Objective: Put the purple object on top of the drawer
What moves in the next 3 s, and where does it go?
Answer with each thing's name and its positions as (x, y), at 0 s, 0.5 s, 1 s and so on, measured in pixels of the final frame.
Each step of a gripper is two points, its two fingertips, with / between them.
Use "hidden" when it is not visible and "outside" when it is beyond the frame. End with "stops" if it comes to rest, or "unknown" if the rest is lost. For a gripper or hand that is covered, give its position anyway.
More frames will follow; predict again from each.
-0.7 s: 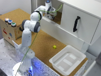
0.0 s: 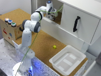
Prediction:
gripper: (54, 16)/(52, 15) (50, 15)/(48, 14) (42, 16)/(40, 16) (32, 17)/(30, 17) (27, 16)/(24, 17) (24, 17)/(22, 18) (24, 16)/(20, 17)

